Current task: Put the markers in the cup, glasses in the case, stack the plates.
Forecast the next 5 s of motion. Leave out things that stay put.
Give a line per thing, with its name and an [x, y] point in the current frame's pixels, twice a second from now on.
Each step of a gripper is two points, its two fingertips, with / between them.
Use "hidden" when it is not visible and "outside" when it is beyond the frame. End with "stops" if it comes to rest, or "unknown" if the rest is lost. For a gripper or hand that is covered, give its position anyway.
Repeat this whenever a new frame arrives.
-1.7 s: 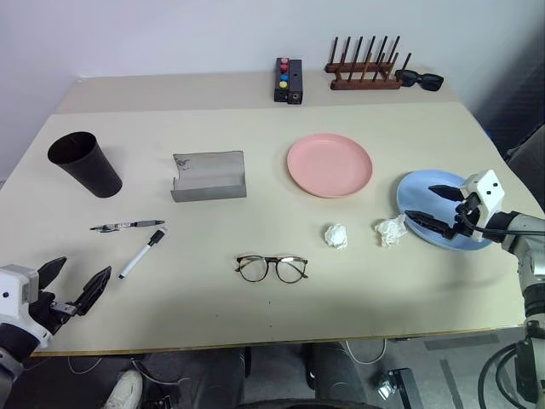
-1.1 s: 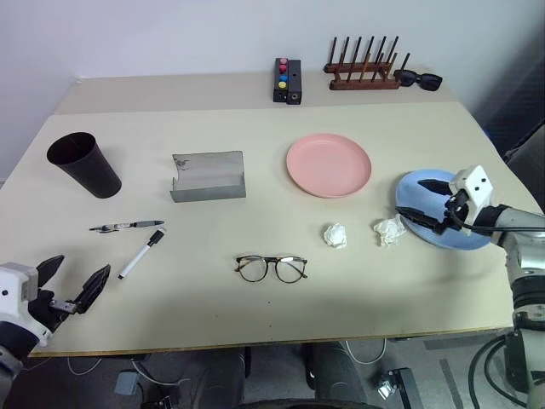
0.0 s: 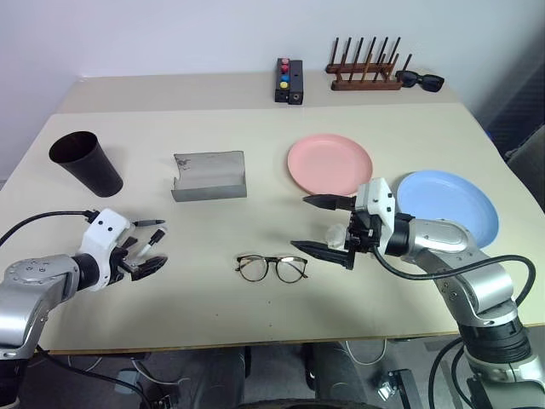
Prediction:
white marker with black cap: [142, 253] [95, 196] [47, 138] [29, 108] [51, 122] [61, 133] hidden hidden hidden hidden hidden
grey and black pen: [126, 226] [126, 226] [126, 226] [126, 226] [126, 226] [126, 226] [126, 226] [126, 226] [126, 226] [125, 230] [117, 190]
left gripper: [138, 239]/[168, 257] [86, 177]/[108, 189] [34, 116]/[48, 121] [16, 87]/[24, 88] [41, 106]/[48, 107] [48, 120]/[63, 119] [41, 124]/[72, 119] [81, 160]/[103, 170] [121, 195]/[134, 222] [144, 215]/[150, 235] [134, 172]/[136, 177]
right gripper: [302, 199]/[290, 242] [278, 179]/[262, 222] [254, 159]/[235, 201] [238, 149]/[216, 192] [236, 154]/[214, 195] [239, 154]/[216, 195] [239, 153]/[216, 195] [238, 166]/[221, 211] [237, 179]/[225, 226] [237, 185]/[226, 233] [238, 176]/[224, 223]

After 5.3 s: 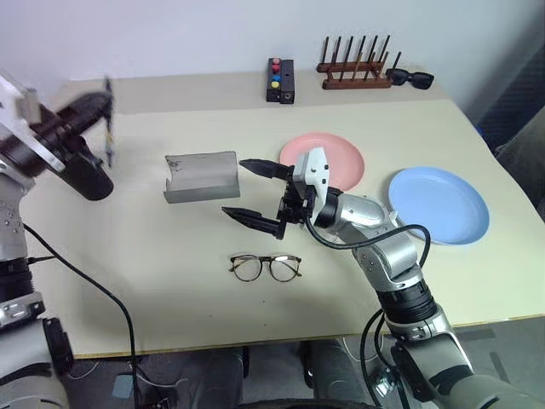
grey and black pen: [109, 122] [20, 102] [39, 125] [51, 144] [67, 164] stops
grey glasses case: [202, 177] [202, 177] [202, 177] [202, 177] [202, 177] [202, 177] [200, 176] [199, 174] [225, 196] [242, 210] [243, 210]
left gripper: [110, 93]/[112, 99] [2, 64]/[9, 66] [21, 96]/[28, 96] [27, 117]/[39, 116] [21, 111]/[50, 109] [44, 99]/[74, 101] [109, 144]/[127, 148] [174, 190]/[180, 195] [208, 217]/[213, 224] [221, 226]/[225, 238] [233, 216]/[233, 243]
right gripper: [238, 162]/[221, 208] [234, 159]/[215, 203] [235, 159]/[215, 201] [234, 153]/[212, 195] [235, 152]/[213, 195] [241, 154]/[220, 196] [255, 163]/[235, 205] [268, 172]/[249, 214] [272, 176]/[254, 217] [273, 178]/[257, 219] [284, 181]/[267, 222]

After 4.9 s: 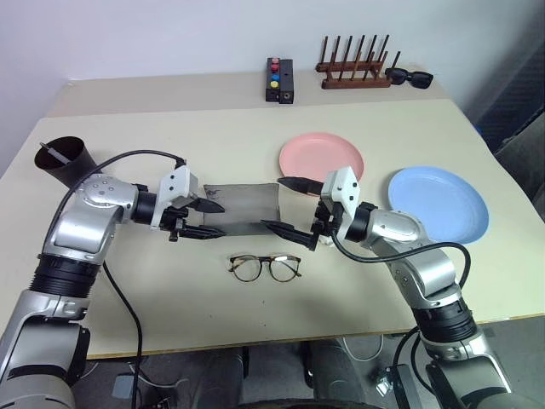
clear-lens eyeglasses: [266, 268] [266, 268] [266, 268] [266, 268] [265, 272] [267, 273] [269, 273] [271, 274] [261, 247] [244, 206] [245, 214]
left gripper: [226, 210]/[227, 233] [264, 240]/[256, 281] [268, 250]/[262, 279] [268, 260]/[267, 272] [269, 264]/[268, 269] [250, 215]/[245, 226] [261, 240]/[259, 248] [273, 265]/[272, 270] [265, 243]/[263, 248] [249, 203]/[247, 208] [252, 206]/[249, 218]
right gripper: [277, 180]/[261, 222] [311, 187]/[293, 224] [314, 191]/[294, 227] [314, 191]/[294, 227] [314, 191]/[294, 226] [318, 187]/[297, 222] [318, 187]/[297, 221] [319, 187]/[297, 221] [321, 186]/[298, 219] [324, 186]/[301, 219] [318, 194]/[298, 229]

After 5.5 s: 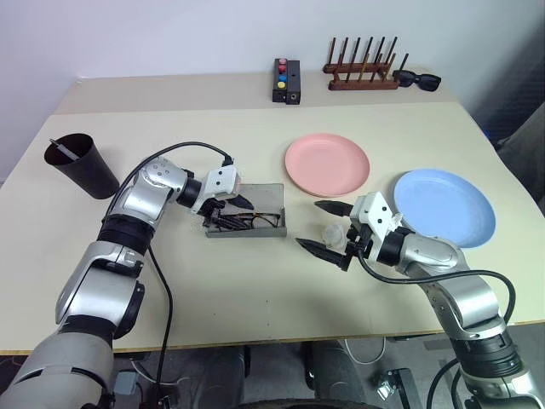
grey glasses case: [246, 211] [246, 216] [246, 218] [247, 224] stops
pink plate: [327, 165] [327, 165] [327, 165] [327, 165] [327, 165] [330, 163] [334, 160] [354, 157] [435, 165] [456, 202] [452, 206]
left gripper: [255, 209]/[250, 228] [250, 199]/[247, 215] [243, 191]/[242, 196] [243, 212]/[242, 216] [244, 198]/[243, 202] [243, 216]/[242, 220] [245, 224]/[244, 228] [249, 226]/[249, 229] [262, 215]/[262, 218] [274, 211]/[274, 215] [275, 212]/[275, 215]
right gripper: [313, 203]/[295, 239] [312, 201]/[294, 237] [311, 197]/[292, 233] [314, 197]/[295, 234] [327, 199]/[310, 235] [334, 196]/[322, 223] [330, 190]/[326, 205] [344, 187]/[345, 194] [422, 198]/[420, 206] [435, 216]/[430, 236] [374, 217]/[361, 245]

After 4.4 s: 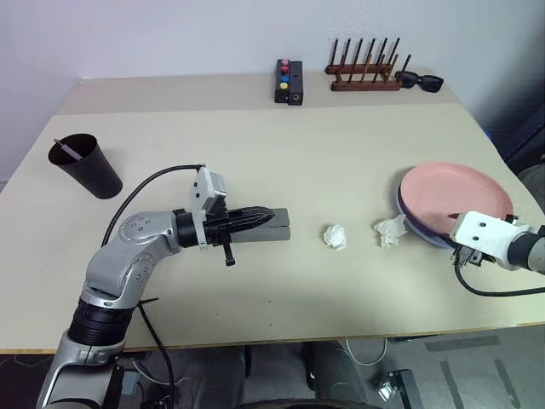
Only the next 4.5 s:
small white paper ball: [334, 237] [334, 237] [334, 237] [382, 226] [431, 214] [443, 213] [444, 213] hidden hidden hidden
crumpled white tissue: [389, 230] [389, 230] [389, 230] [389, 230] [389, 230] [389, 230] [389, 230] [396, 223] [408, 211] [420, 203]
left gripper: [274, 211]/[274, 215] [275, 212]/[275, 215] [274, 211]/[274, 215] [279, 215]/[279, 219] [284, 218]/[284, 222] [284, 216]/[284, 220] [283, 215]/[283, 219] [264, 215]/[265, 218] [235, 211]/[236, 215] [193, 216]/[195, 220]
right gripper: [447, 216]/[444, 234] [387, 217]/[375, 243] [336, 221]/[318, 252] [380, 215]/[366, 235] [425, 210]/[415, 217] [414, 210]/[391, 231] [385, 221]/[374, 235] [383, 214]/[374, 225] [388, 195]/[372, 214] [384, 184]/[364, 211]

